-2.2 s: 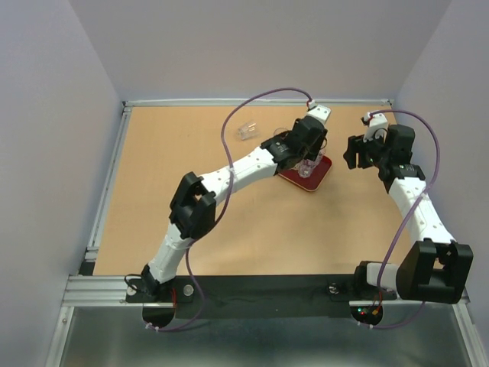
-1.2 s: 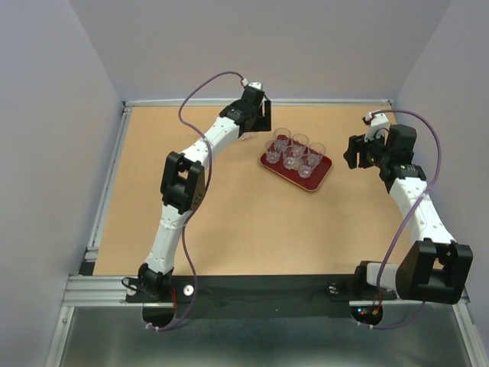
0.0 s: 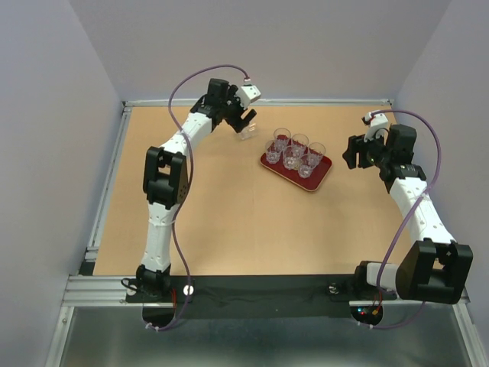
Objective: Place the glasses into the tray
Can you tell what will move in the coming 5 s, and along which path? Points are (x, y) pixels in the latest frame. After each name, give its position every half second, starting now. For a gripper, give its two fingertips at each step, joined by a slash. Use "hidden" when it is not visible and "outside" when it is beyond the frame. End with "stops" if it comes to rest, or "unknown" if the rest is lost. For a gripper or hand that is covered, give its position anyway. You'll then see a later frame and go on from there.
clear glass: (247, 131) (247, 131) (247, 131) hidden hidden hidden hidden (288, 176) (289, 176) (290, 175) (296, 174)
robot's left gripper: (237, 108)/(249, 124) (242, 121)/(251, 137) (240, 121)/(251, 137) (247, 127)/(254, 139) (241, 127)/(249, 138) (226, 141)/(237, 151) (240, 163)/(250, 175) (275, 169)/(282, 186) (281, 171)/(288, 189) (281, 166)/(292, 192) (240, 158)/(260, 182)
robot's right gripper: (343, 154)/(359, 149) (344, 154)/(360, 149) (344, 154)/(360, 149) (344, 153)/(360, 148) (344, 153)/(360, 148) (341, 153)/(357, 148) (324, 164)/(335, 158) (299, 177)/(302, 173) (290, 179)/(291, 178) (289, 179)/(289, 179) (307, 170)/(307, 170)

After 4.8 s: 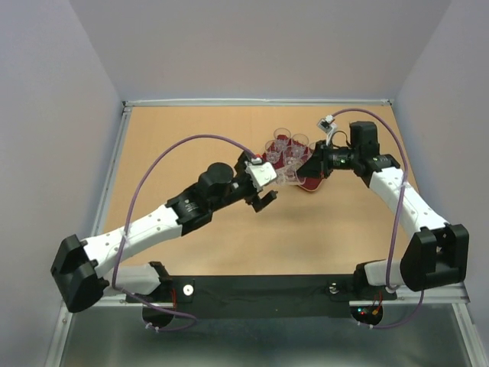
clear glass: (290, 175) (303, 173) (315, 172) (324, 170) (321, 169) stops
robot's left gripper: (261, 164)/(276, 190) (212, 163)/(236, 182) (205, 163)/(230, 181) (204, 163)/(229, 180) stops
robot's right gripper: (295, 172)/(295, 172) (322, 169)/(322, 169) (334, 171)/(334, 171) (334, 171)/(334, 171) (331, 170)/(331, 170) (325, 168)/(335, 168) (326, 164)/(336, 163) (329, 167)/(333, 167) (331, 164)/(331, 164) (327, 163)/(333, 163) (331, 148)/(357, 144)

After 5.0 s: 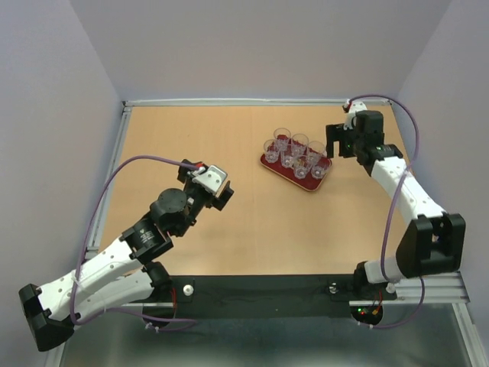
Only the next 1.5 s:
robot's left gripper: (202, 162)/(228, 180) (159, 154)/(189, 156) (147, 160)/(177, 156) (148, 159)/(177, 156)
robot's right gripper: (329, 149)/(354, 145) (374, 149)/(403, 155) (392, 154)/(420, 167) (391, 158)/(419, 172)

